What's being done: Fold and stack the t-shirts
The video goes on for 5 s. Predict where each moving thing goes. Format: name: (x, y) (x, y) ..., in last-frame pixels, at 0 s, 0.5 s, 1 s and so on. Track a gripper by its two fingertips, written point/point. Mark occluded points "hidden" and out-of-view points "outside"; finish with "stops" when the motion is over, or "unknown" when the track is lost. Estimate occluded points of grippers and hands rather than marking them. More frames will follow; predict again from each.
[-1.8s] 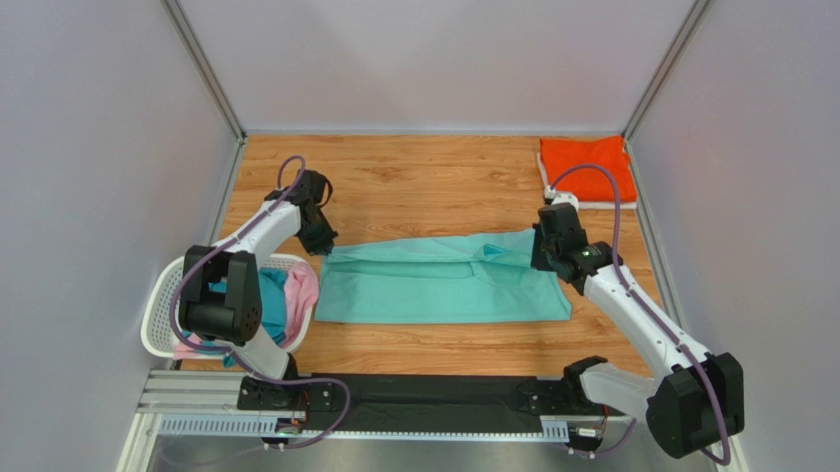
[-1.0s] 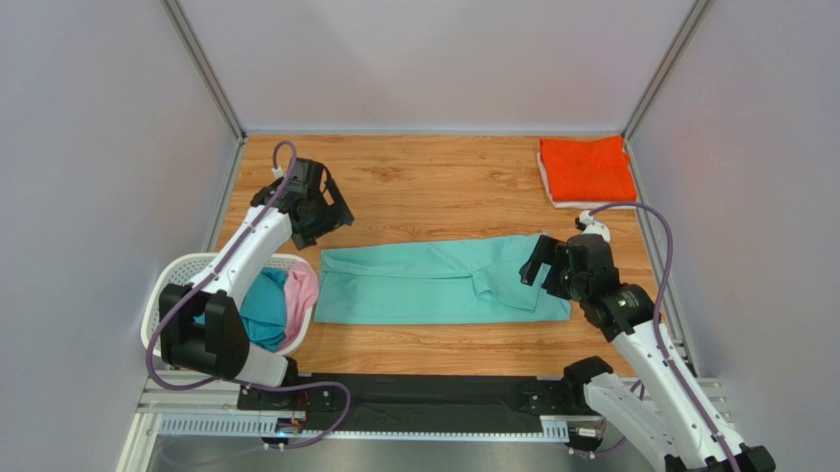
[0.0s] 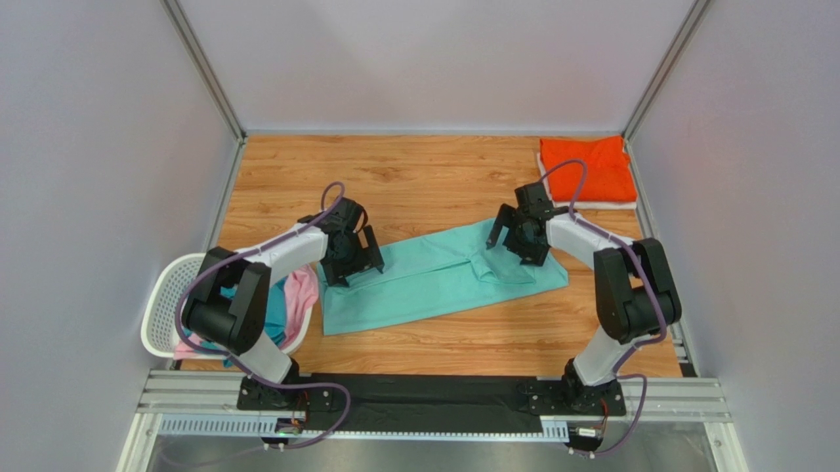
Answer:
mint green t-shirt: (441, 275) (431, 267) (424, 262) stops
robot's left gripper: (350, 285)/(382, 272) (375, 322)/(407, 308) (396, 335)/(429, 320) (403, 319)/(439, 306) (341, 348)/(378, 337) (349, 364)/(371, 359) (364, 360)/(365, 360) (367, 361)/(367, 361) (366, 360)/(366, 360) (367, 352)/(367, 352) (375, 317)/(375, 317)
robot's right gripper: (490, 247)/(522, 261) (462, 196)/(491, 207) (418, 179)/(445, 185) (418, 178)/(446, 183) (455, 209)/(491, 208) (449, 311)/(487, 302) (438, 348)/(477, 336) (443, 355)/(479, 346) (431, 370)/(456, 361) (444, 358)/(444, 358) (450, 327)/(450, 327)

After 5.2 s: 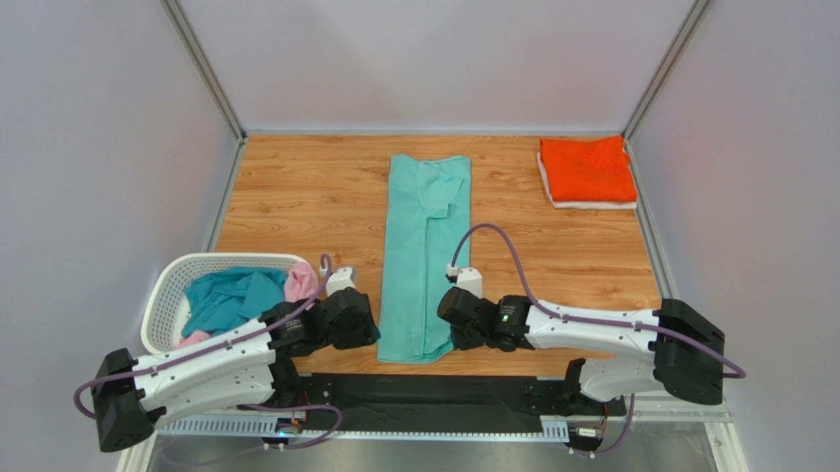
mint green t-shirt: (425, 258) (427, 258) (427, 256) (427, 242) (427, 224) (427, 218) stops
robot's left gripper: (362, 336)/(380, 334) (382, 358)/(388, 357) (385, 353)/(385, 353) (388, 301)/(388, 301) (397, 227)/(397, 227) (399, 212)/(399, 212) (385, 218)/(410, 213) (368, 213)/(399, 206) (349, 275)/(379, 267) (372, 284)/(391, 277) (394, 267)/(395, 267)
robot's right gripper: (454, 338)/(454, 338) (459, 348)/(459, 348) (459, 346)/(459, 346) (459, 304)/(459, 304) (460, 232)/(460, 232) (460, 219)/(460, 219) (451, 216)/(468, 218) (445, 209)/(479, 212) (464, 271)/(497, 275) (456, 275)/(481, 278) (455, 269)/(461, 270)

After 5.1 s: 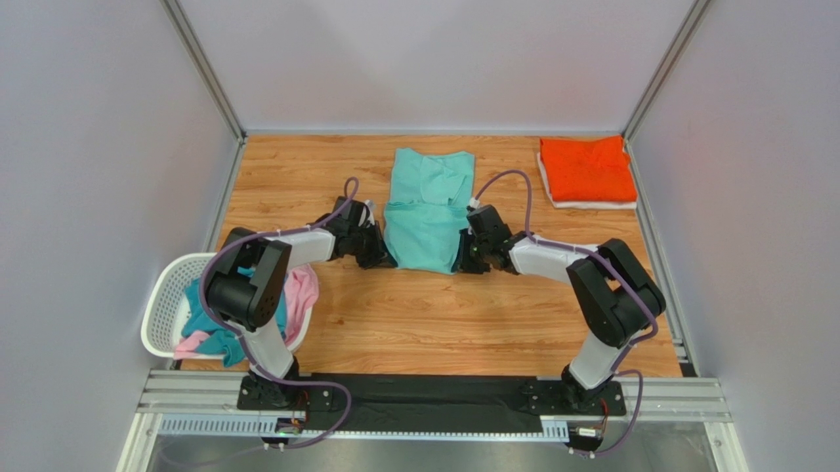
mint green t-shirt: (428, 212) (422, 233) (417, 265) (418, 278) (422, 263) (425, 250) (425, 244) (424, 241) stops
robot's left gripper: (396, 265)/(396, 265) (386, 290)/(386, 290) (373, 319)/(373, 319) (370, 328)/(370, 328) (376, 275)/(376, 275) (389, 223)/(389, 223) (400, 208)/(400, 208) (383, 213)/(412, 206) (386, 221)/(415, 215) (387, 256)/(416, 248) (379, 250)/(409, 243)
robot's right gripper: (453, 269)/(455, 269) (447, 289)/(447, 289) (448, 329)/(449, 329) (452, 338)/(452, 338) (466, 271)/(466, 271) (471, 236)/(472, 236) (471, 225)/(471, 225) (456, 213)/(480, 220) (434, 220)/(464, 225) (419, 214)/(448, 221) (427, 211)/(457, 215)

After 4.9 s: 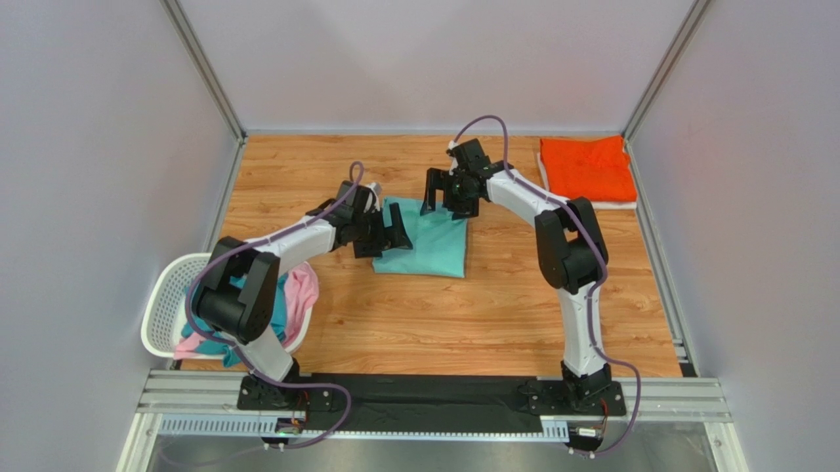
mint green t-shirt: (420, 237) (420, 237) (420, 237) (414, 233) (451, 215) (514, 186) (552, 162) (558, 150) (577, 153) (582, 168) (584, 168)
robot's left gripper: (383, 253)/(412, 246) (328, 255)/(362, 245) (296, 287)/(331, 271) (295, 290)/(329, 273) (290, 292)/(325, 275) stops
robot's right gripper: (424, 212)/(454, 216) (452, 234)/(486, 237) (446, 255)/(474, 256) (446, 246)/(449, 246) (473, 221)/(473, 221) (546, 179)/(546, 179) (581, 145)/(582, 144) (592, 131)/(593, 131) (619, 145)/(620, 145) (619, 173)/(624, 173) (611, 166)/(647, 176)

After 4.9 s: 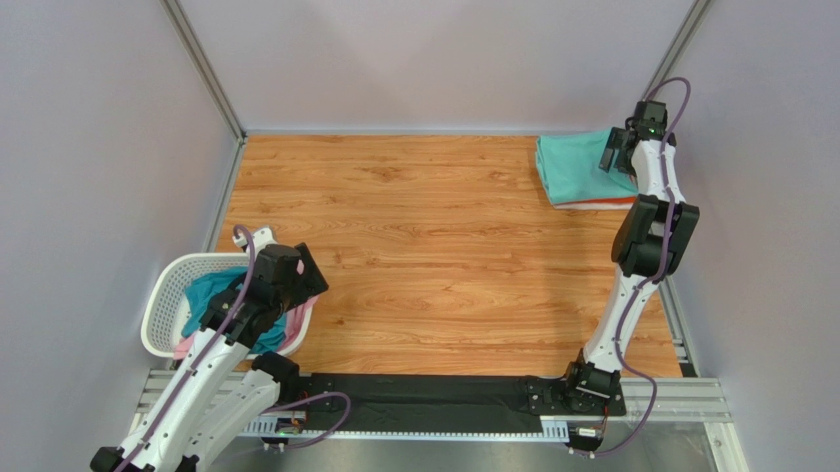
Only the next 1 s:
robot's left gripper: (285, 296)/(321, 278) (291, 291)/(327, 273) (304, 280)/(338, 264)
robot's right gripper: (613, 171)/(648, 180) (567, 133)/(607, 141) (493, 233)/(530, 237)

